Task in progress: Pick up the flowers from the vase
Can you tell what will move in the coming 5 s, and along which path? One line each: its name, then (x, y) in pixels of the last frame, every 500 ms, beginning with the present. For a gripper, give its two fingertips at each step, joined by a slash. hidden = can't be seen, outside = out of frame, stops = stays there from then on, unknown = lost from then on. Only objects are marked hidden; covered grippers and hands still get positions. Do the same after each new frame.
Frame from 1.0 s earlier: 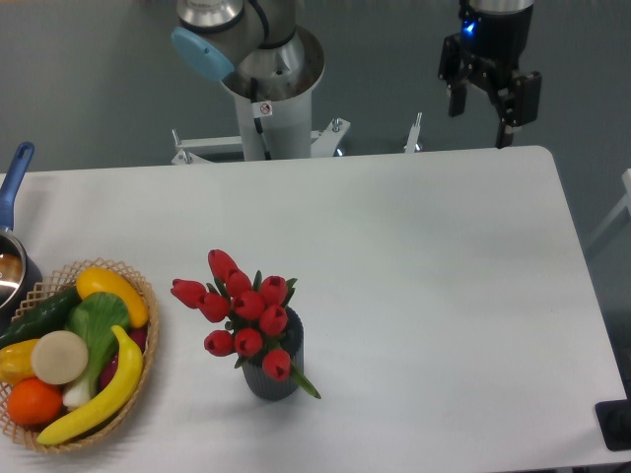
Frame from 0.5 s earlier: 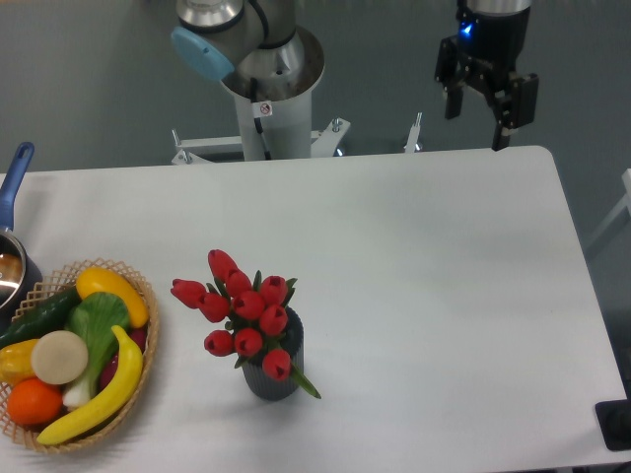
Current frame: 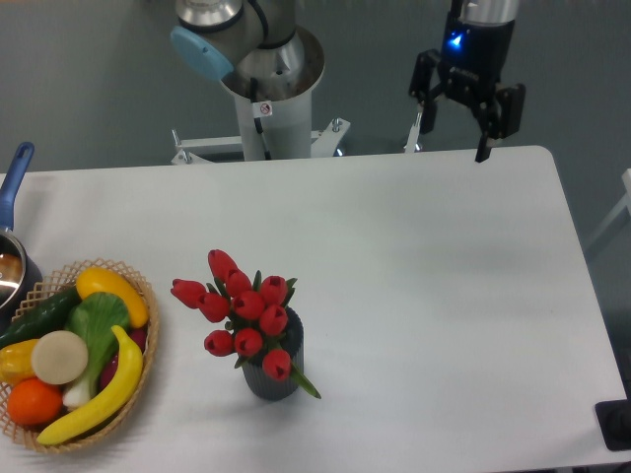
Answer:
gripper: (477, 159)/(424, 134) (457, 178)/(395, 157) (417, 217)/(356, 194) (371, 257)/(318, 227) (310, 282)/(264, 245) (311, 305)/(266, 265) (309, 321)/(265, 279) (293, 335)/(253, 291) (279, 347)/(241, 300) (268, 349)/(231, 301) (259, 347)/(232, 312)

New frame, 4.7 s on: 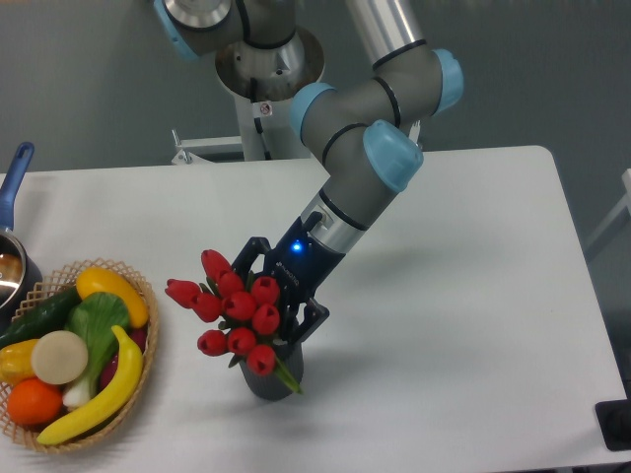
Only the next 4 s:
red tulip bouquet: (239, 314) (237, 314) (239, 310) (254, 297) (261, 277) (259, 242) (290, 213) (365, 205) (441, 198)
gripper: (264, 348)/(231, 306) (259, 346)/(234, 314) (255, 341)/(237, 318) (270, 335)/(248, 313) (272, 315)/(246, 292) (270, 297)/(239, 273) (280, 263)/(244, 238) (393, 255)/(356, 237) (445, 248)/(408, 233)

